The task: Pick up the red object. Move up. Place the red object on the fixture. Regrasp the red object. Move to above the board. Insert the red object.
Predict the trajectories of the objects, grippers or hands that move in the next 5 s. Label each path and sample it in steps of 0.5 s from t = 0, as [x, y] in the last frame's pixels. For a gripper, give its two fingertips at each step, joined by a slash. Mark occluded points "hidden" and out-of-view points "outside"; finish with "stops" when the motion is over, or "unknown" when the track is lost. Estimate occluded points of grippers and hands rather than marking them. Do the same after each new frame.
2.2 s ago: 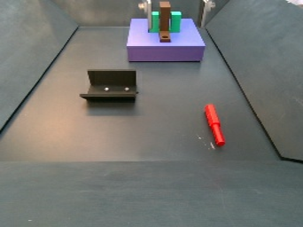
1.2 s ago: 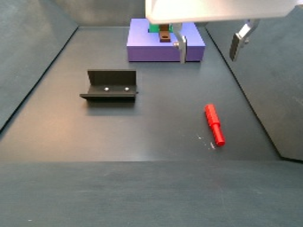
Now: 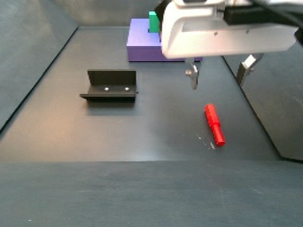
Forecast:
red stepped peg: [214, 125] [214, 125] [214, 125] [213, 125] [212, 123] [212, 121] [214, 117] [216, 107] [215, 95] [196, 88] [176, 72]
gripper: [193, 86]/[235, 83] [186, 93]/[224, 92] [184, 105]/[221, 104] [187, 114]/[223, 112] [197, 112]/[214, 111] [197, 109]/[213, 109] [199, 106]/[215, 105] [202, 92]/[219, 92] [200, 84]/[218, 84] [183, 75]/[201, 77] [165, 59]/[183, 63]

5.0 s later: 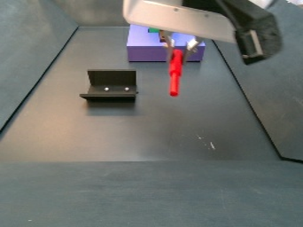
red stepped peg: [176, 72] [158, 62] [143, 60] [129, 64] [116, 68] [107, 70] [107, 73] stops
gripper: [165, 59]/[183, 63] [148, 47]/[166, 50] [132, 39]/[149, 42] [119, 37]/[136, 39] [107, 53]/[123, 55] [96, 55]/[112, 57] [96, 60]/[112, 61] [97, 61]/[112, 62] [97, 60]/[113, 61] [86, 57]/[121, 59] [80, 49]/[116, 48]

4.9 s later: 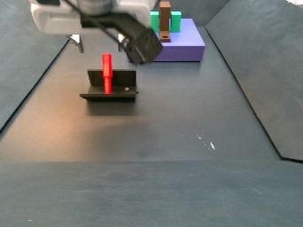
gripper: [81, 49]/[117, 49] [77, 51]/[113, 48] [76, 52]/[113, 49] [77, 43]/[114, 44] [84, 55]/[119, 57] [88, 63]/[122, 65] [89, 63]/[123, 65] [90, 65]/[124, 67] [90, 65]/[124, 67] [99, 65]/[114, 66] [99, 66]/[114, 67]

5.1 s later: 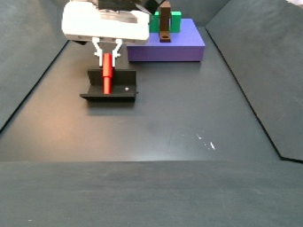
red stepped peg: [107, 73] [103, 69] [94, 27] hidden hidden hidden hidden hidden hidden [174, 3] [169, 10]
gripper: [99, 66]/[114, 67] [97, 65]/[112, 66] [84, 18]/[103, 21] outside outside outside outside outside outside outside [162, 3]/[175, 4]

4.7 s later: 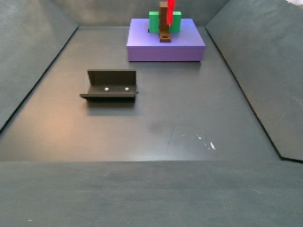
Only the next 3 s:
red stepped peg: [170, 6] [167, 13] [165, 17] [165, 17] [166, 18] [166, 24] [166, 29]
gripper: outside [160, 3]/[174, 4] [157, 10]/[170, 11] [157, 7]/[170, 9] [159, 10]/[172, 12] [160, 16]/[172, 18] [158, 22]/[170, 24]

